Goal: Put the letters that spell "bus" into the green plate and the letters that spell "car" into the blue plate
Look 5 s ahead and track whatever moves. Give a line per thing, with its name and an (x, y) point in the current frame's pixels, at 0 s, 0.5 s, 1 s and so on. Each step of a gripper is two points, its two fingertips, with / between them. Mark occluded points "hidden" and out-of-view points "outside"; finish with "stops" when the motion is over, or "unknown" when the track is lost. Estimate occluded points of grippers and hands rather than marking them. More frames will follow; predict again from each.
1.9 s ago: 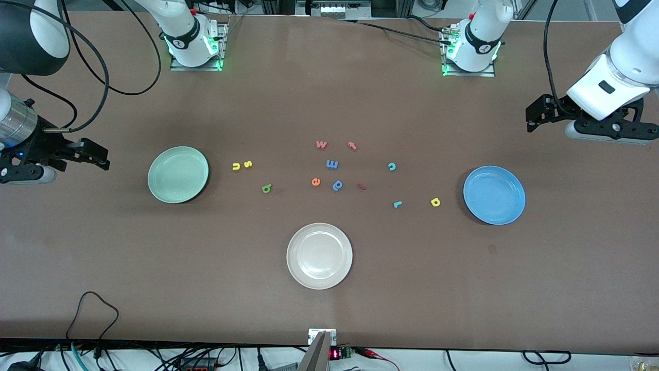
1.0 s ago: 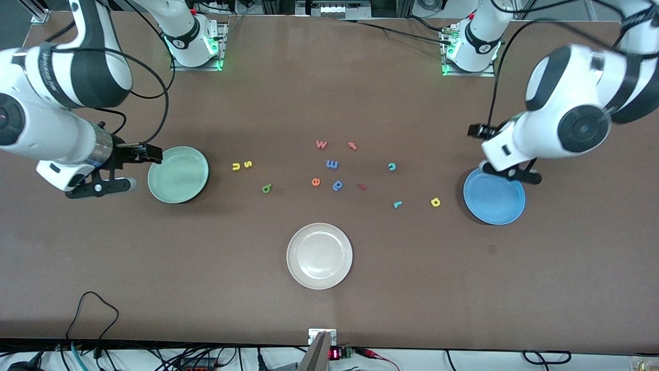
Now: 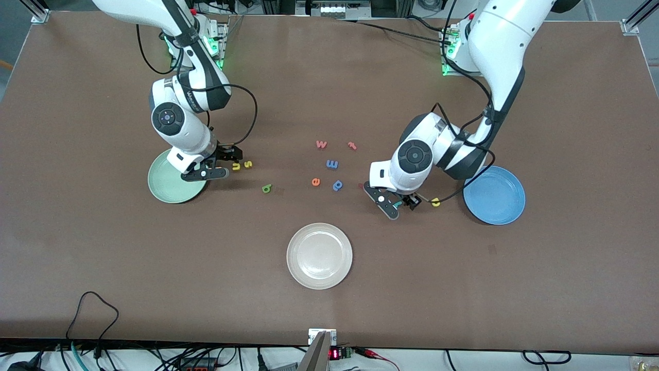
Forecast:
teal letter r: (397, 204) hidden hidden hidden hidden hidden hidden hidden hidden (487, 193) hidden
robot's left gripper: (388, 185)/(405, 203) (391, 195)/(404, 212) (392, 197)/(401, 210) (395, 200)/(397, 203) (411, 202)/(413, 205) (470, 187)/(472, 189) (486, 187)/(493, 191) (456, 179)/(481, 192) (426, 189)/(454, 193) (429, 201)/(447, 202) (427, 204)/(441, 204)
robot's right gripper: (209, 164)/(236, 161) (218, 164)/(244, 163) (224, 164)/(243, 164) stops

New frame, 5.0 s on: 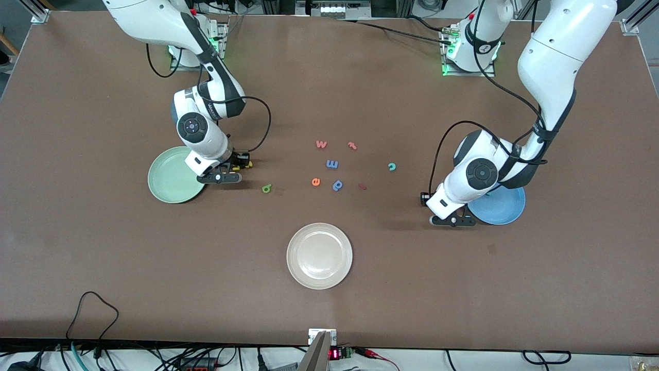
yellow letter u: (236, 166) (236, 166) (236, 166) (236, 166) hidden hidden hidden (174, 173) stops
robot's left gripper: (426, 204)/(441, 204) (431, 200)/(440, 200) (465, 188)/(475, 188) (474, 188)/(493, 190) (417, 168)/(445, 165) (380, 165)/(401, 163) (385, 165)/(402, 165) (386, 166)/(399, 166) (391, 168)/(398, 169) (431, 172)/(439, 172) (481, 188)/(489, 190)
robot's right gripper: (228, 167)/(242, 166) (229, 167)/(242, 166) (229, 168)/(242, 167) (232, 169)/(239, 169) (228, 172)/(236, 172) (170, 171)/(178, 170) (165, 173)/(178, 172) (182, 173)/(204, 169) (223, 163)/(236, 161) (238, 161)/(251, 159) (241, 163)/(254, 161)

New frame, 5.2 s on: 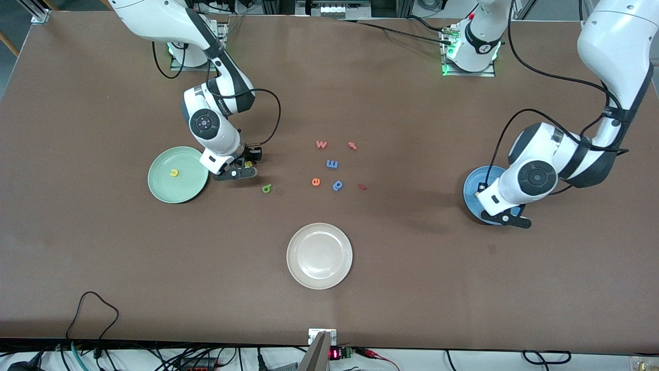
yellow letter s: (248, 164) (248, 164) (246, 165) (207, 181) (188, 183) (197, 182) hidden (197, 182) stops
robot's left gripper: (491, 194)/(502, 196) (479, 179)/(509, 186) (493, 159)/(530, 165) (526, 140)/(568, 148) (529, 138)/(568, 146) (542, 150)/(583, 152) (550, 134)/(593, 135) (547, 133)/(590, 135) stops
robot's right gripper: (241, 164)/(254, 162) (243, 164)/(255, 163) (245, 165)/(252, 164) (204, 180)/(212, 179) (180, 182)/(191, 180) (179, 187)/(202, 183) (220, 184)/(241, 183) (249, 184)/(268, 185) (253, 185)/(271, 188) stops

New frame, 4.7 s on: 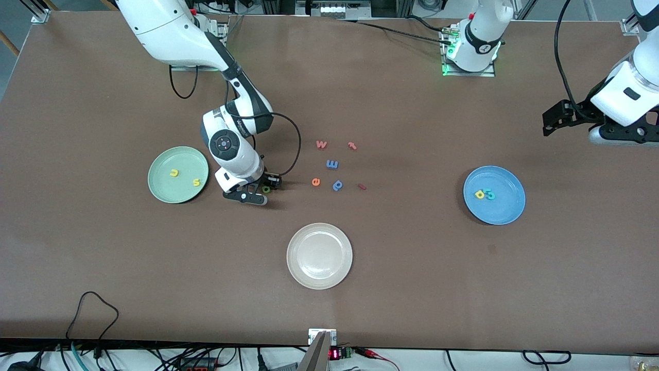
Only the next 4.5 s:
green letter b: (267, 189) (267, 189) (267, 189) (267, 189) (266, 190) hidden hidden (185, 178) stops
robot's right gripper: (258, 185)/(275, 187) (256, 187)/(273, 190) (257, 187)/(272, 190) (261, 189)/(270, 191) (261, 190)/(269, 191) (222, 193)/(231, 193) (177, 185)/(186, 185) (169, 178)/(186, 177) (137, 178)/(166, 176) (77, 158)/(115, 155)

